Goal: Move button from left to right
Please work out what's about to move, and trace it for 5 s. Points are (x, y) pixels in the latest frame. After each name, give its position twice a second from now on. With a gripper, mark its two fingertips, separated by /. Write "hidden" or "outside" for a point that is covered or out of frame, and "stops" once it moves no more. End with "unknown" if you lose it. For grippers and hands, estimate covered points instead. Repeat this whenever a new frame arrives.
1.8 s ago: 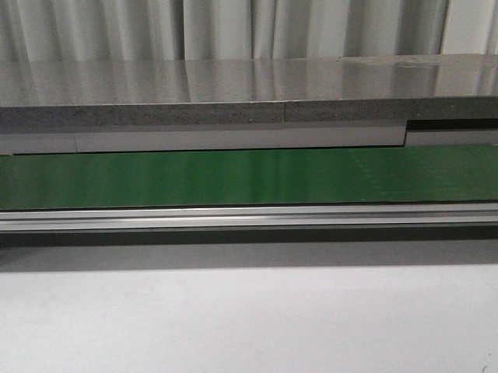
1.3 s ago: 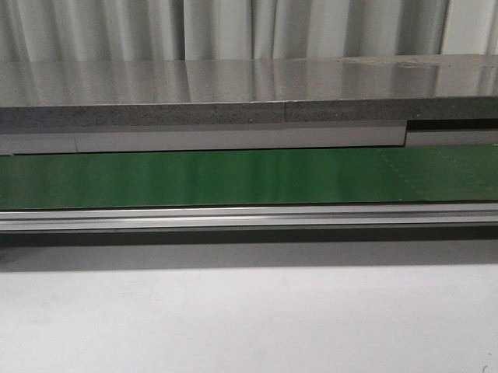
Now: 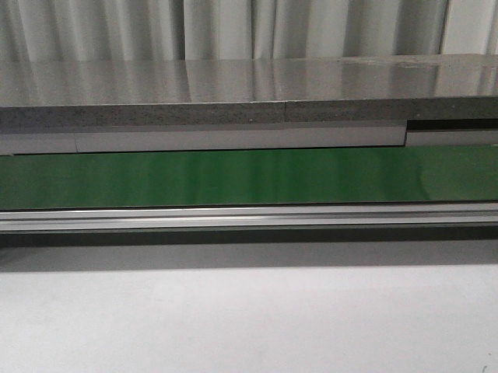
yellow push button with black body: hidden hidden hidden hidden (2, 162) (24, 166) (48, 169) (84, 169) (121, 168) (159, 167) (195, 166)

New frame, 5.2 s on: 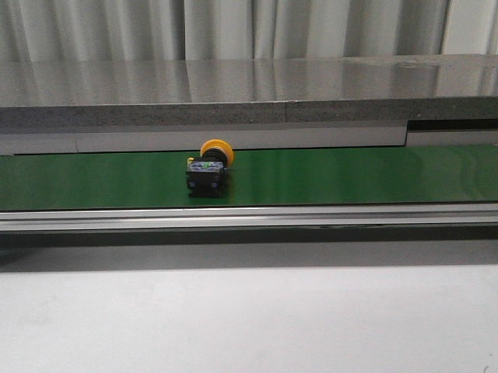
yellow push button with black body: (209, 166) (243, 165) (280, 164) (317, 164) (354, 163) (392, 162) (430, 162) (449, 161) (451, 96) hidden hidden
robot's right gripper: outside outside outside outside outside (484, 88)/outside (425, 141)/(481, 142) (429, 176)/(464, 174) (429, 110)/(464, 106) outside outside

